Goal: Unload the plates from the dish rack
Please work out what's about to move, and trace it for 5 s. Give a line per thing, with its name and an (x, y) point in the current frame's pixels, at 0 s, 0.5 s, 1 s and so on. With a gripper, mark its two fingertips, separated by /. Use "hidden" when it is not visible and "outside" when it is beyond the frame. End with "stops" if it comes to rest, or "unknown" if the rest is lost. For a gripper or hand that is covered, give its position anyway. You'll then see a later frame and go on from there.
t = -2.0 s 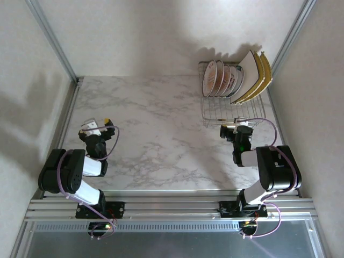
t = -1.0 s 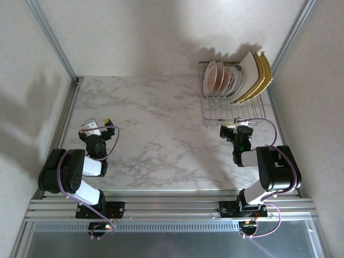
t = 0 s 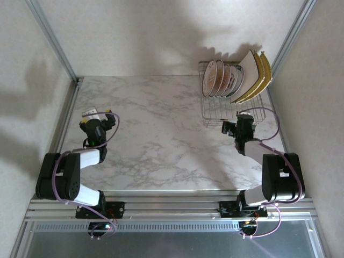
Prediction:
robot's left gripper: (88, 118)/(106, 112) (88, 118)/(106, 110) (91, 122)/(109, 114) (93, 107)/(112, 99) (96, 90)/(117, 86) (106, 92)/(125, 89) (108, 99)/(127, 96) stops
robot's right gripper: (228, 124)/(246, 127) (227, 129)/(246, 132) (225, 136)/(244, 139) (224, 121)/(244, 124) (211, 85)/(231, 85) (206, 68)/(219, 66) (207, 73)/(220, 71) (210, 73)/(216, 73) (212, 72)/(214, 72) stops

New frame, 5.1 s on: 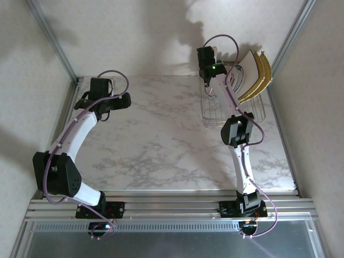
white plate with orange sunburst: (211, 76) (211, 70) (193, 79) (177, 90) (172, 90) (166, 91) (161, 94) (161, 95) (161, 96) (160, 96) (152, 94)
robot's left gripper: (107, 102)/(127, 99) (107, 102)/(126, 99) (107, 102)/(126, 99) (106, 102)/(126, 99) (137, 102)/(146, 98) (145, 99)/(148, 94) (149, 97)/(149, 97) (148, 98)/(149, 98) (148, 99)/(149, 98) (148, 99)/(148, 99) (145, 98)/(146, 98)
robot's right gripper: (215, 68)/(216, 68) (216, 58)/(217, 58) (204, 72)/(205, 72) (191, 90)/(191, 91) (187, 88)/(188, 88) (180, 89)/(181, 90) (174, 91)/(175, 92) (174, 91)/(175, 91) (171, 89)/(178, 92) (171, 89)/(182, 96) (180, 86)/(197, 90)

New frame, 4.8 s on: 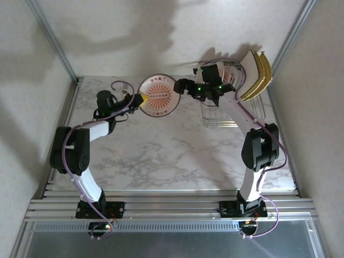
white plate with orange sunburst: (159, 95) (142, 92) (112, 93) (105, 97) (104, 100) (103, 101) stops
robot's left gripper: (146, 99)/(147, 98) (130, 97)/(131, 97) (103, 103)/(104, 102) (98, 107)/(98, 106) (97, 110)/(98, 109) (97, 110)/(97, 110) (95, 111)/(95, 110) (94, 114)/(96, 106) (91, 116)/(96, 102) (86, 122)/(95, 107) (82, 85)/(101, 77)
robot's right gripper: (176, 88)/(190, 94) (201, 84)/(220, 85) (220, 90)/(240, 90) (221, 93)/(242, 93) (221, 95)/(242, 94) (221, 95)/(242, 94) (221, 94)/(242, 94) (220, 95)/(241, 95) (219, 95)/(240, 95) (219, 95)/(240, 95) (218, 83)/(239, 83)

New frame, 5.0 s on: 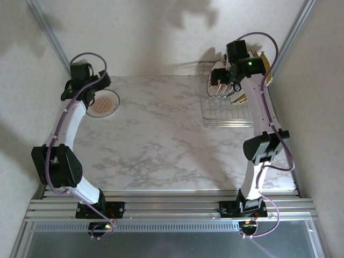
white plate with orange sunburst: (216, 78) (216, 78) (216, 78) (216, 78) (216, 78) (216, 78) (216, 78) (216, 78) (217, 78) (223, 74) (223, 70)
robot's left gripper: (85, 85)/(104, 77) (106, 97)/(126, 95) (110, 106)/(130, 106) (110, 108)/(130, 107) stops
robot's right gripper: (216, 81)/(238, 81) (211, 76)/(230, 76) (213, 76)/(227, 75) (214, 74)/(225, 73) (218, 75)/(225, 75) (220, 75)/(224, 75) (221, 75)/(222, 75) (221, 74)/(222, 74) (222, 74)/(223, 74) (228, 69)/(230, 69) (230, 64)/(231, 63)

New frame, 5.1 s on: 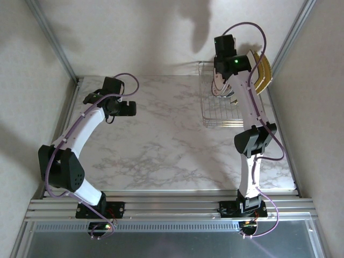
white plate with orange sunburst: (223, 70) (203, 83) (182, 102) (177, 98) (175, 95) (173, 94) (171, 93) (169, 92) (159, 91) (145, 89) (111, 92)
robot's left gripper: (112, 110)/(132, 110) (112, 109)/(132, 109) (113, 107)/(132, 107) (120, 104)/(139, 104) (141, 98)/(154, 97) (151, 98)/(156, 97) (153, 97)/(155, 96) (154, 97)/(155, 97) (155, 98)/(156, 98) (132, 96)/(133, 96) (101, 103)/(101, 103)
robot's right gripper: (229, 64)/(230, 64) (213, 79)/(214, 79) (194, 100)/(195, 101) (190, 97)/(191, 98) (187, 94)/(188, 94) (185, 93)/(186, 93) (183, 93)/(184, 94) (181, 93)/(181, 93) (175, 90)/(184, 95) (203, 83)/(222, 86) (225, 94)/(247, 93)

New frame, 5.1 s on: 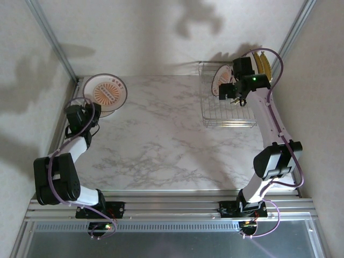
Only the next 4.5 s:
white plate with orange sunburst: (105, 93) (100, 100) (99, 103) (97, 101) (97, 101) stops
robot's left gripper: (98, 105)/(98, 105) (95, 113)/(95, 113) (94, 115)/(94, 115) (94, 113)/(94, 112) (94, 113)/(94, 112) (95, 111)/(95, 110) (94, 111)/(96, 104) (92, 118)/(99, 107) (88, 119)/(102, 108) (104, 97)/(123, 93)
robot's right gripper: (225, 94)/(247, 94) (225, 97)/(246, 96) (224, 99)/(245, 98) (223, 100)/(244, 99) (222, 100)/(243, 99) (222, 100)/(243, 99) (222, 100)/(243, 99) (221, 100)/(242, 99) (221, 100)/(242, 99) (217, 80)/(237, 80)

